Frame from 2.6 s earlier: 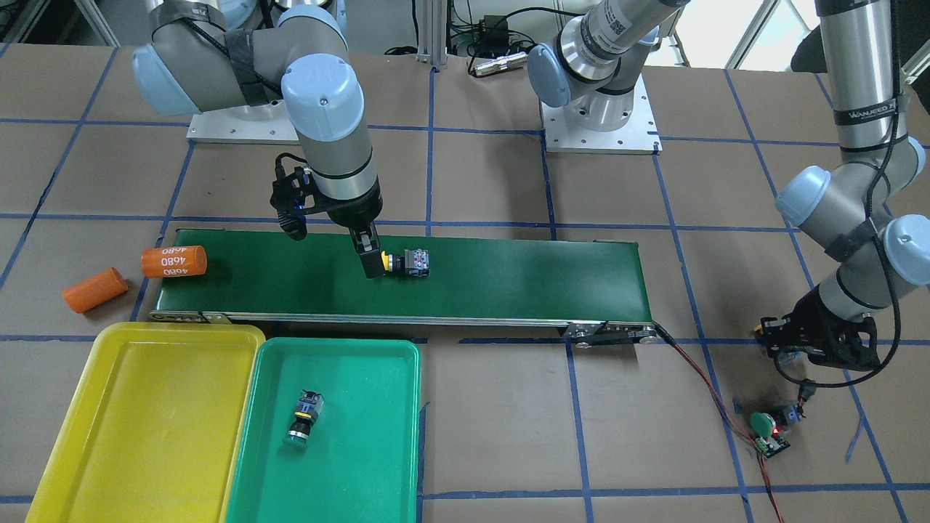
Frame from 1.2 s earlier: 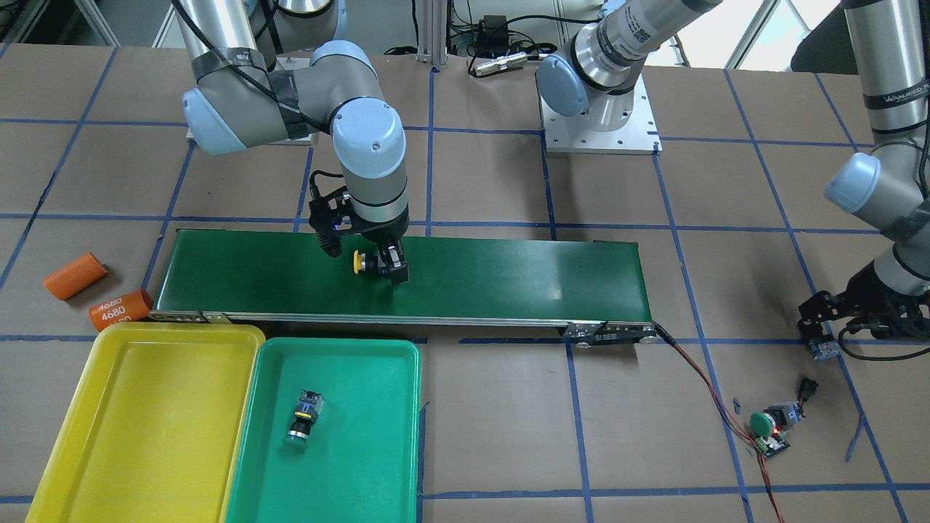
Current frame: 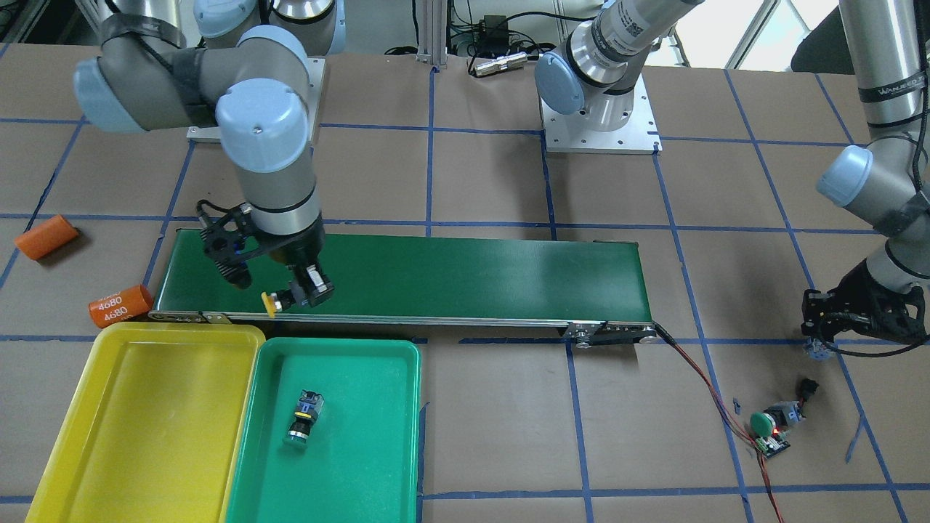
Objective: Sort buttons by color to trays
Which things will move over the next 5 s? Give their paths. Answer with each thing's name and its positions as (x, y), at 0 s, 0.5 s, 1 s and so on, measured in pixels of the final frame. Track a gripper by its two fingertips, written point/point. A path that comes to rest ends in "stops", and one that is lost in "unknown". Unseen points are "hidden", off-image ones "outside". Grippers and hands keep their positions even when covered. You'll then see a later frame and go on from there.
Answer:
yellow push button: (288, 298) (213, 332) (138, 367) (138, 380) (148, 385) stops
yellow push button: (820, 341) (712, 318) (605, 295) (566, 279) (550, 270) (541, 270) (532, 270) (523, 269) (514, 269) (504, 269) (495, 269)
green push button: (776, 418) (776, 418) (776, 418) (776, 418) (776, 418) (776, 418) (775, 419) (774, 419) (772, 420) (725, 380) (664, 327)
robot's left gripper: (819, 335)/(801, 331) (740, 329)/(722, 319) (613, 306)/(600, 291) (571, 272)/(554, 246) (633, 292)/(596, 254) (752, 354)/(700, 319) (818, 415)/(762, 382) (817, 425)/(766, 393) (799, 423)/(765, 401) (780, 410)/(762, 397) (725, 347)/(711, 331)
robot's right gripper: (313, 298)/(301, 279) (203, 330)/(184, 315) (163, 353)/(142, 342) (162, 363)/(122, 343) (172, 318)/(120, 293) (188, 233)/(140, 199) (214, 202)/(171, 164) (258, 206)/(225, 162) (265, 216)/(236, 170) (266, 227)/(239, 181) (266, 228)/(238, 182)

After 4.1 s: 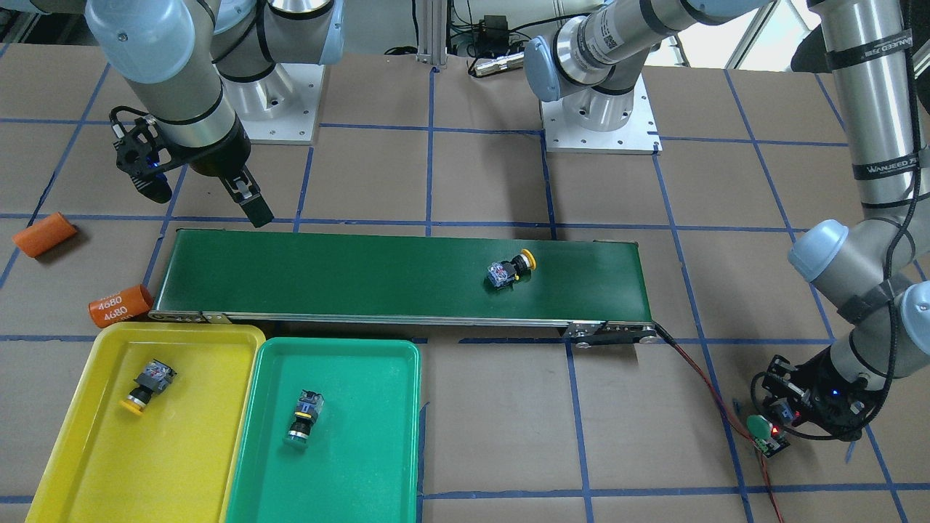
yellow push button: (511, 269) (502, 269) (493, 269) (484, 269) (475, 269) (466, 269) (457, 268) (448, 267) (438, 267) (429, 267) (421, 267)
green push button: (772, 420) (711, 367) (649, 314) (598, 284) (555, 274) (523, 267) (513, 266) (503, 266) (495, 266) (486, 266) (477, 266)
robot's left gripper: (797, 423)/(764, 401) (775, 402)/(757, 388) (701, 329)/(688, 311) (590, 266)/(584, 248) (583, 267)/(565, 225) (603, 255)/(565, 208) (625, 232)/(567, 191) (658, 209)/(588, 189) (669, 216)/(596, 213) stops
robot's right gripper: (265, 219)/(237, 173) (266, 228)/(239, 182) (266, 228)/(238, 182) (262, 236)/(235, 190) (259, 237)/(232, 191) (268, 233)/(243, 188) (298, 239)/(279, 192) (305, 251)/(286, 204) (339, 264)/(317, 220) (364, 265)/(341, 223) (384, 275)/(361, 235)

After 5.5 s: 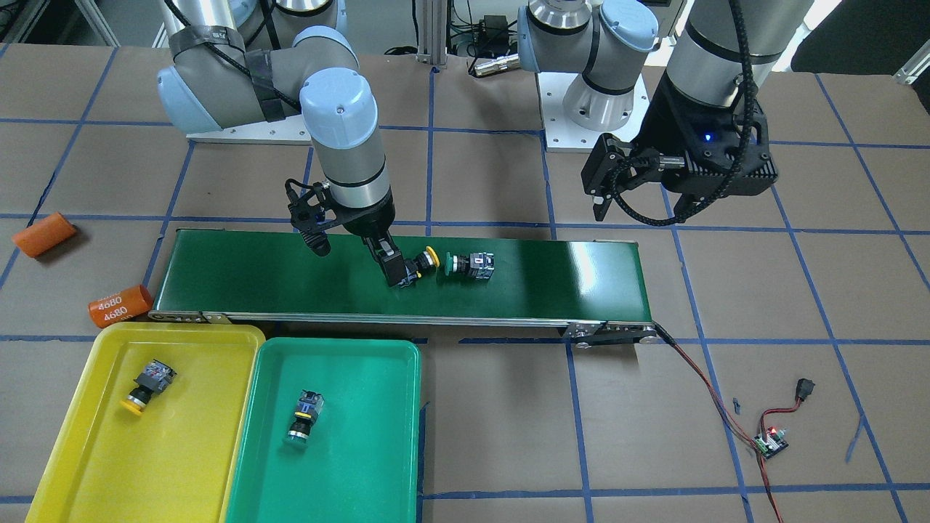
yellow push button: (414, 267) (404, 266) (393, 265) (368, 263) (328, 268) (230, 310) (156, 350) (167, 380) (178, 411) (180, 418) (180, 418)
green push button: (469, 266) (459, 265) (448, 265) (439, 264) (430, 264) (421, 264) (412, 264) (403, 264) (393, 263) (384, 263) (375, 263)
robot's left gripper: (674, 218)/(600, 216) (675, 214)/(602, 212) (677, 213)/(603, 212) (681, 213)/(608, 212) (684, 213)/(610, 211) (684, 212)/(610, 211) (684, 211)/(610, 210) (684, 210)/(611, 209) (686, 211)/(612, 210) (694, 212)/(620, 212) (697, 210)/(623, 211)
robot's right gripper: (393, 278)/(370, 239) (397, 281)/(374, 242) (397, 284)/(375, 246) (375, 279)/(364, 262) (323, 280)/(308, 264) (197, 318)/(177, 303) (158, 384)/(135, 370) (165, 414)/(141, 401) (175, 415)/(132, 390) (192, 340)/(147, 305) (254, 272)/(233, 228)

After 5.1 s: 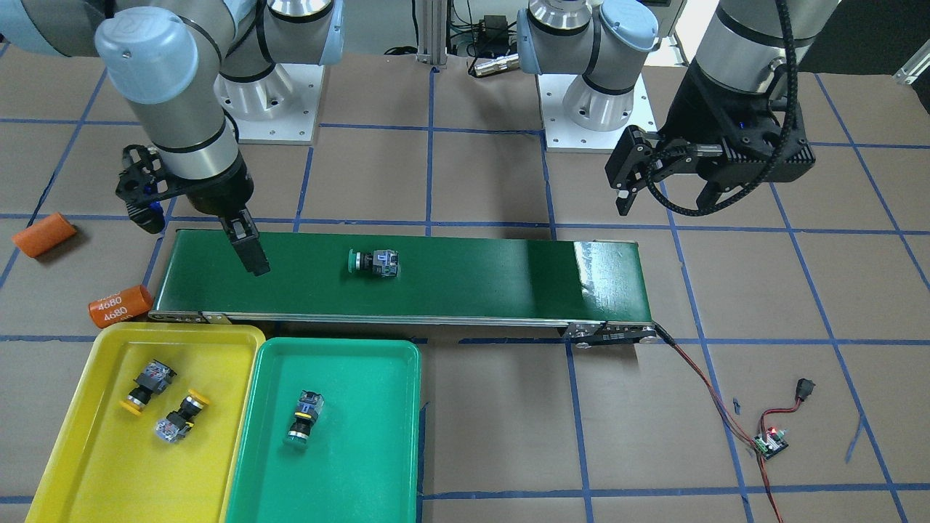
green push button: (373, 263) (363, 263) (353, 263) (346, 262) (340, 266) (329, 293) (319, 321) (341, 369) (365, 418) (380, 459) (381, 462)
robot's right gripper: (266, 268)/(248, 223) (332, 263)/(322, 216) (353, 271)/(344, 226) (353, 277)/(344, 231) (352, 269)/(345, 246) (332, 282)/(324, 266) (332, 320)/(319, 305) (361, 385)/(343, 377) (377, 409)/(356, 405) (386, 408)/(332, 396) (311, 360)/(255, 338)

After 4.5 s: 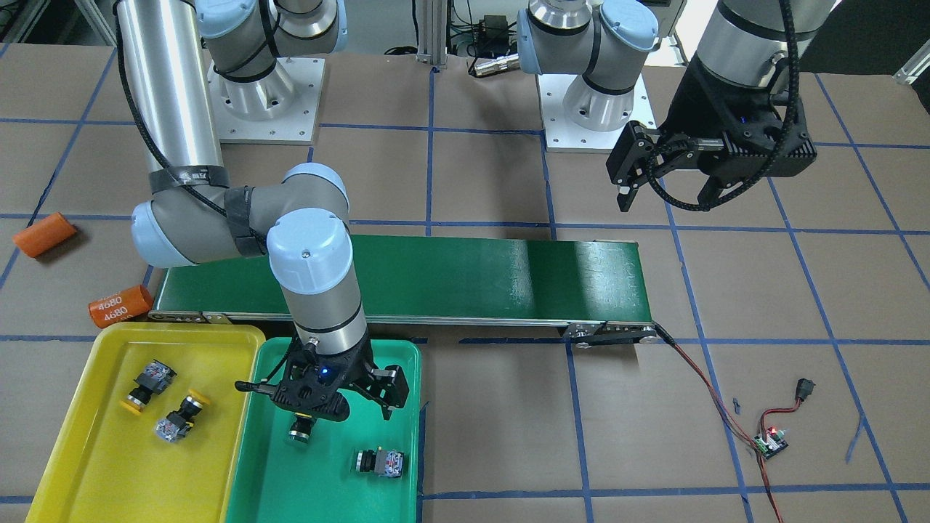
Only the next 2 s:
robot's right gripper: (384, 407)/(330, 394) (302, 355)/(247, 332) (220, 296)/(168, 264) (254, 189)/(190, 176) (262, 142)/(196, 134)

